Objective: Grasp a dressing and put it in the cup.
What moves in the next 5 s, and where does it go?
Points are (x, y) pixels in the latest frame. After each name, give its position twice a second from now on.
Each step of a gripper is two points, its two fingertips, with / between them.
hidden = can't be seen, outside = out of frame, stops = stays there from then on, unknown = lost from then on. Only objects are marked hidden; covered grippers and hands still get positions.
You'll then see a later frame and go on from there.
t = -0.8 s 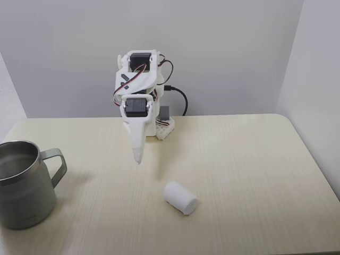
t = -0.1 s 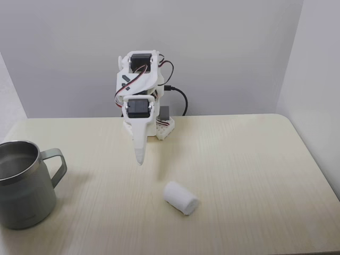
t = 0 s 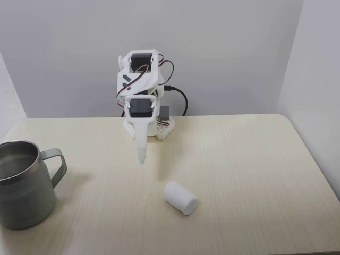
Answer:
white gauze roll: (181, 198) (181, 198) (181, 198) (181, 198) (181, 198) (179, 199) (177, 202) (178, 185) (165, 118) (113, 69) (43, 110)
white robot gripper: (142, 161)/(142, 164) (149, 148)/(160, 149) (156, 144)/(178, 142) (167, 175)/(192, 170) (169, 194)/(196, 186) (167, 203)/(192, 194) (167, 206)/(187, 200) (169, 188)/(188, 183) (157, 124)/(175, 122) (108, 74)/(121, 77) (41, 111)/(46, 116)

